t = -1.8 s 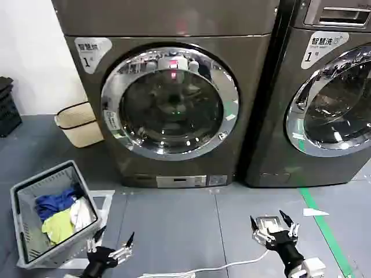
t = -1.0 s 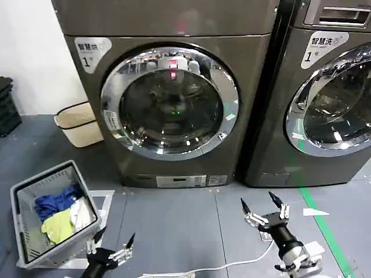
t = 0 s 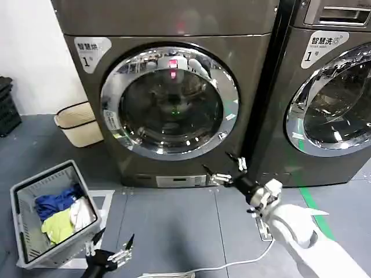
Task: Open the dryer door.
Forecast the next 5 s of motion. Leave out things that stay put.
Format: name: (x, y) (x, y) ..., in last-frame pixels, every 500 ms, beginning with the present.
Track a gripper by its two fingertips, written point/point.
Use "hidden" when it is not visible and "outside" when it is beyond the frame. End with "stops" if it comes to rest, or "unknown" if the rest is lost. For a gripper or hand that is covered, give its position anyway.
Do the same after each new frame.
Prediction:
round chrome-rimmed dryer door: (170, 103) (170, 103) (170, 103) (170, 103) (170, 103) (170, 103) (170, 103) (169, 104) (168, 105) (167, 107) (167, 114)
left gripper: (106, 228)/(134, 233) (102, 228)/(132, 233) (101, 228)/(130, 233) (100, 228)/(129, 234) (99, 227)/(128, 233) (99, 227)/(128, 233) (99, 228)/(129, 235) (99, 227)/(128, 234) (98, 227)/(128, 233) (95, 225)/(125, 230) (82, 215)/(113, 219)
right gripper: (202, 164)/(225, 152) (179, 153)/(198, 137) (162, 144)/(183, 131) (147, 138)/(169, 125) (135, 136)/(155, 122) (123, 133)/(143, 119) (117, 133)/(137, 118) (110, 138)/(130, 121) (104, 143)/(122, 124) (100, 150)/(117, 129) (102, 168)/(120, 144)

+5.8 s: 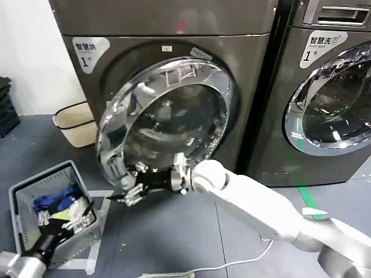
round chrome-rimmed dryer door: (165, 124) (173, 134) (181, 145) (195, 153) (214, 159) (239, 163) (265, 166) (290, 164) (303, 153) (307, 141) (306, 131)
left gripper: (61, 200)/(93, 200) (78, 178)/(107, 181) (95, 157)/(121, 162) (120, 142)/(144, 152) (149, 136)/(171, 150) (180, 139)/(199, 158) (211, 142)/(226, 166) (240, 143)/(253, 171) (260, 143)/(277, 169) (270, 137)/(287, 161) (270, 131)/(288, 155)
right gripper: (106, 197)/(125, 168) (127, 221)/(142, 184) (148, 245)/(159, 200) (189, 222)/(204, 189) (217, 202)/(234, 179) outside outside outside outside outside outside

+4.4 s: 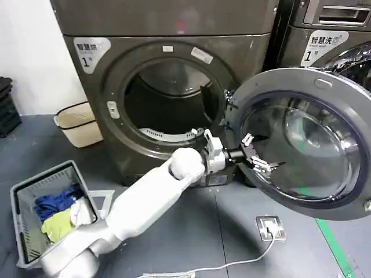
round chrome-rimmed dryer door: (307, 142) (306, 133) (305, 127) stops
left gripper: (270, 138)/(286, 163) (270, 132)/(287, 156) (271, 133)/(288, 156) (261, 143)/(278, 168) (218, 156)/(236, 180) (150, 172)/(169, 193) (79, 168)/(108, 177) (64, 168)/(79, 167) (53, 192)/(70, 182) (44, 207)/(63, 191) (36, 207)/(57, 190)

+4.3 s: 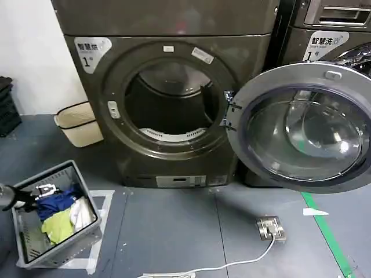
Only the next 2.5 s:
left gripper: (46, 207)/(65, 191) (39, 207)/(60, 190) (32, 208)/(54, 190) (25, 208)/(49, 189) stops

